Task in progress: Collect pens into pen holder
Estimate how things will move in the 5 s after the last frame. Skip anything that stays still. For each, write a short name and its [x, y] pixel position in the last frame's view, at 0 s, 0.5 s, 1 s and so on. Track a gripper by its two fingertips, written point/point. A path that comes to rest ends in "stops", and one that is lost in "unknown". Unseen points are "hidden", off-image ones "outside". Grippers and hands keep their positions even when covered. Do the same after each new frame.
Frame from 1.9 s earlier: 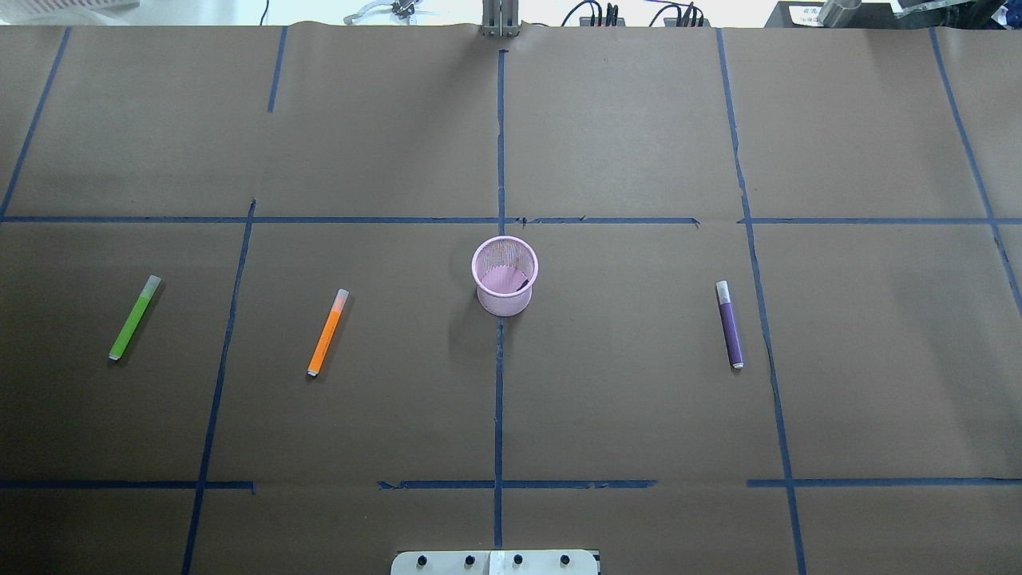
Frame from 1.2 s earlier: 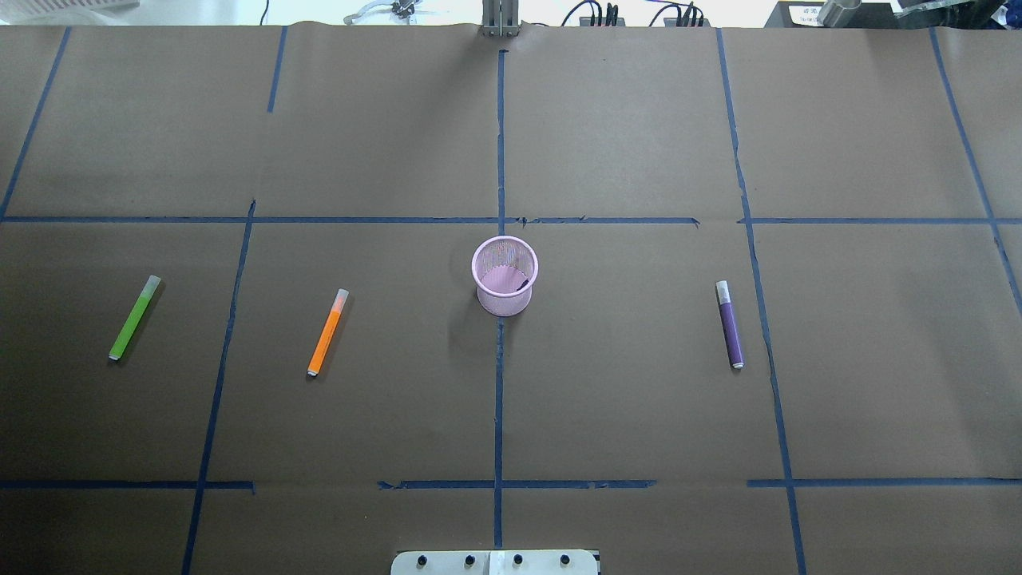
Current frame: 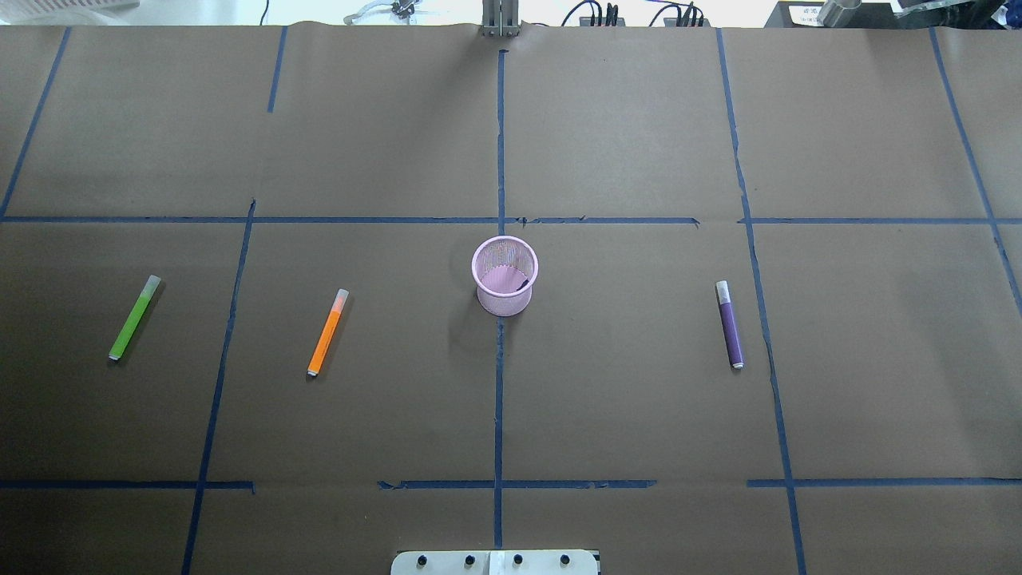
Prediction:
robot's left gripper: outside outside outside outside/[36, 281] [72, 273]/[117, 292] [113, 280]/[156, 299] [121, 288]/[156, 303] [128, 293]/[155, 306] [131, 295]/[156, 307] [135, 299]/[157, 309] [149, 301]/[157, 306]

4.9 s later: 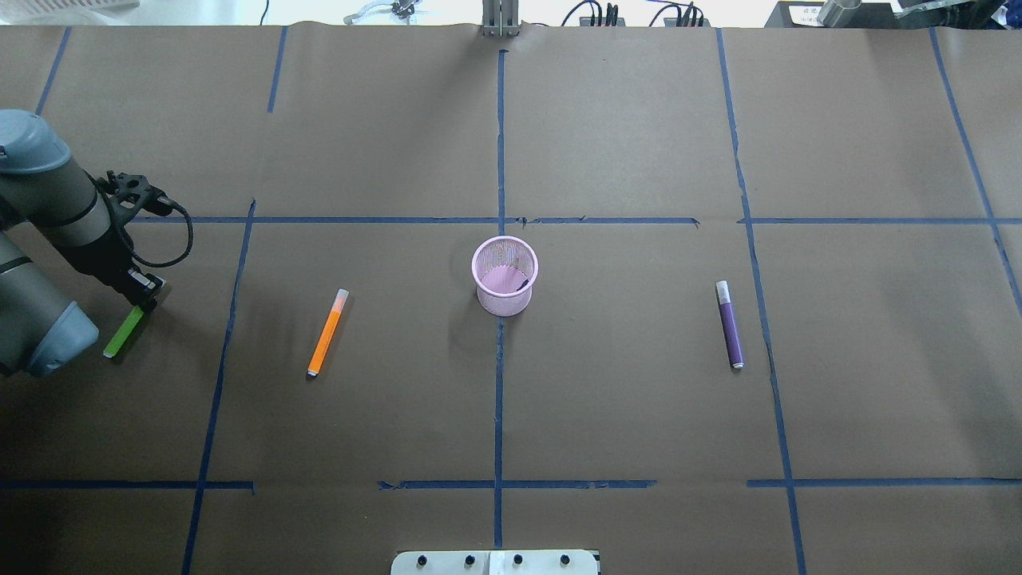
green pen: [136, 316] [210, 285] [284, 254] [412, 215] [498, 205] [514, 231] [505, 259] [498, 268] stops
robot's left gripper: [145, 304]/[154, 308] [203, 267]/[212, 272] [329, 224]/[339, 228] [441, 194]/[453, 197] [505, 181]/[517, 184] [511, 207]/[523, 210] [500, 224]/[526, 231] [476, 203]/[534, 219] [412, 176]/[467, 189] [384, 177]/[440, 189] [383, 177]/[439, 190]

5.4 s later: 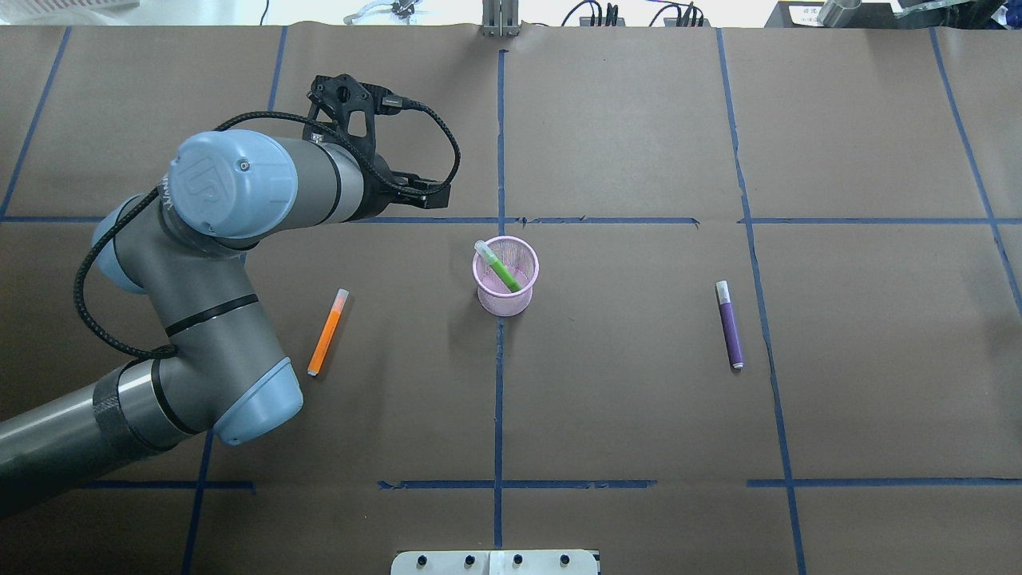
yellow pen: hidden hidden hidden hidden hidden [941, 211] [754, 180] [612, 191] [547, 200] [519, 203] [516, 244]
robot's right gripper: outside outside outside outside outside [968, 200]/[980, 199] [756, 166]/[769, 165] [606, 175]/[619, 175] [531, 190]/[544, 192] [514, 187]/[527, 188] [511, 204]/[525, 206]

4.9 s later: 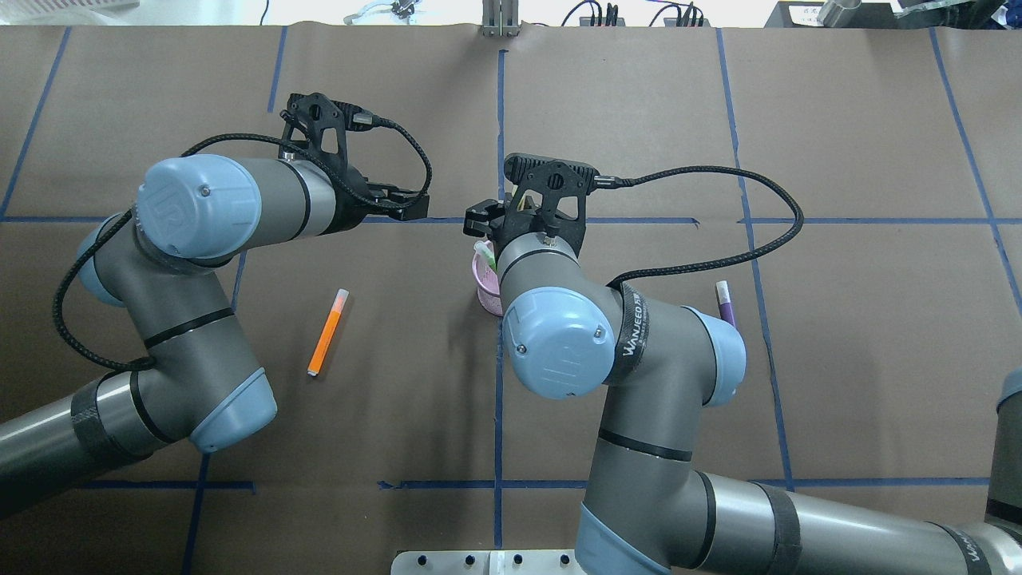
yellow pen: [521, 238] [497, 266] stops
robot's left gripper: [370, 186]/[423, 199] [369, 186]/[422, 199] [361, 199]/[412, 212] [338, 229]/[389, 241] [323, 259]/[380, 271] [316, 271]/[372, 281] [313, 292]/[362, 300] [307, 313]/[346, 319] [308, 313]/[342, 321] [316, 310]/[347, 320] [326, 308]/[351, 317]
robot's right gripper: [511, 200]/[524, 202] [489, 208]/[545, 215] [528, 193]/[595, 206] [623, 182]/[687, 202] [686, 177]/[750, 197] [714, 182]/[778, 201] [764, 206]/[828, 214] [791, 212]/[855, 216] stops

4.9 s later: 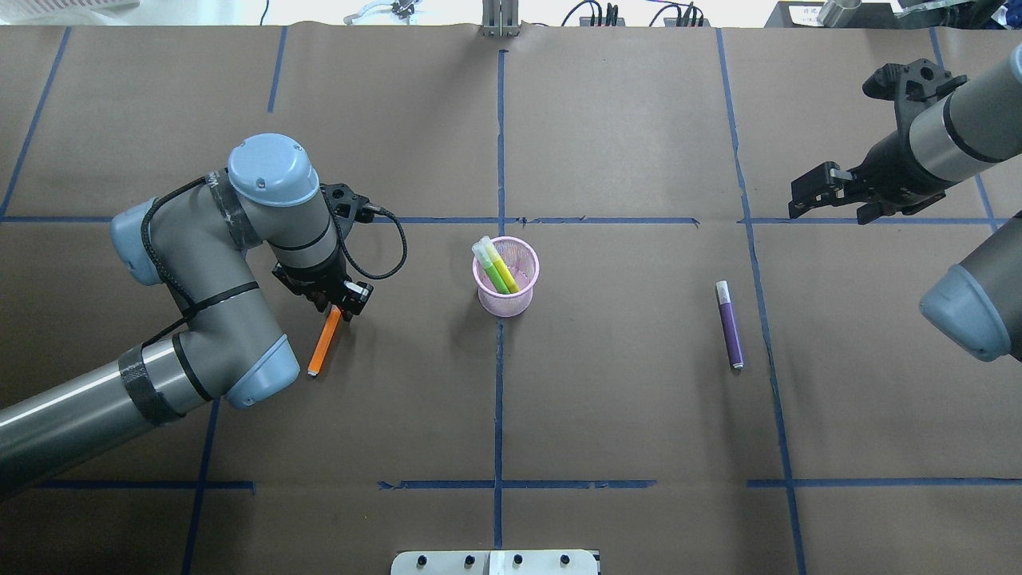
orange pen: [327, 332] [329, 329] [355, 301] [396, 260] [437, 219] [464, 223] [516, 228] hidden [524, 265] stops
robot's left gripper: [325, 308]/[352, 317] [334, 310]/[343, 314] [354, 286]/[364, 289] [385, 219]/[397, 223] [434, 190]/[446, 194] [478, 200]/[490, 203] [506, 209]/[518, 212] [509, 217]/[527, 221] [491, 212]/[539, 226] [457, 199]/[505, 214] [411, 199]/[459, 217]
robot's right gripper: [794, 212]/[859, 217] [793, 212]/[858, 217] [792, 211]/[857, 217] [792, 210]/[857, 216] [793, 209]/[859, 215] [793, 208]/[858, 214] [792, 207]/[858, 213] [793, 208]/[859, 214] [791, 209]/[857, 215] [741, 238]/[804, 239] [713, 274]/[770, 272]

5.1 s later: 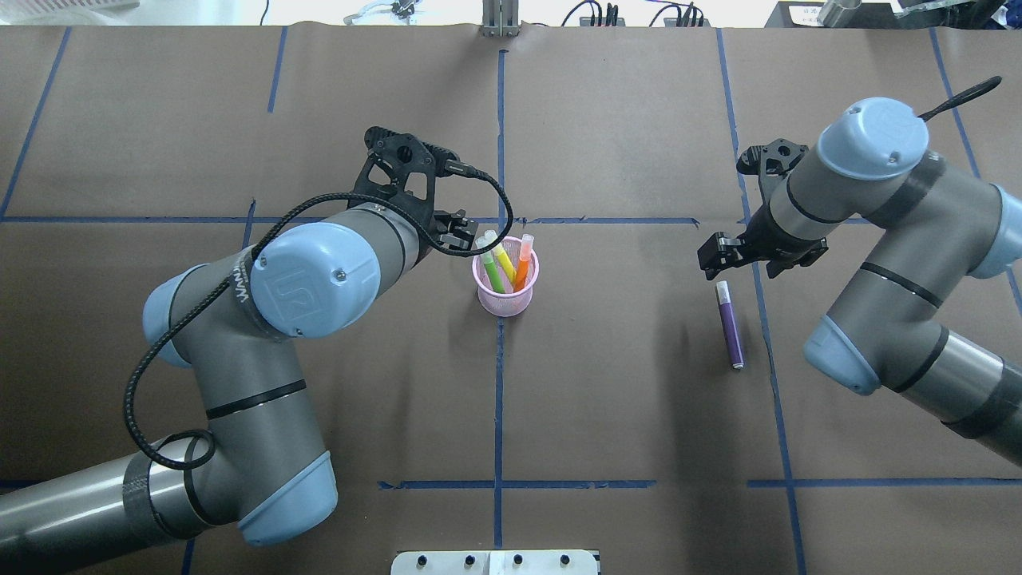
purple pen: [730, 324] [730, 324] [730, 324] [730, 324] [730, 324] [724, 318] [697, 299] [614, 256] hidden hidden hidden
robot's left gripper: [409, 199]/[457, 217] [405, 201]/[453, 218] [403, 201]/[453, 218] [402, 202]/[451, 219] [402, 203]/[451, 220] [402, 204]/[451, 221] [402, 203]/[451, 221] [389, 207]/[437, 225] [368, 212]/[414, 229] [336, 222]/[381, 241] [333, 223]/[379, 242]
robot's right gripper: [714, 277]/[770, 274] [708, 292]/[760, 291] [707, 309]/[754, 306] [714, 313]/[749, 311] [722, 314]/[740, 313] [719, 310]/[730, 310] [684, 283]/[695, 283] [598, 241]/[610, 242] [544, 211]/[557, 215] [527, 215]/[540, 218] [524, 221]/[536, 223]

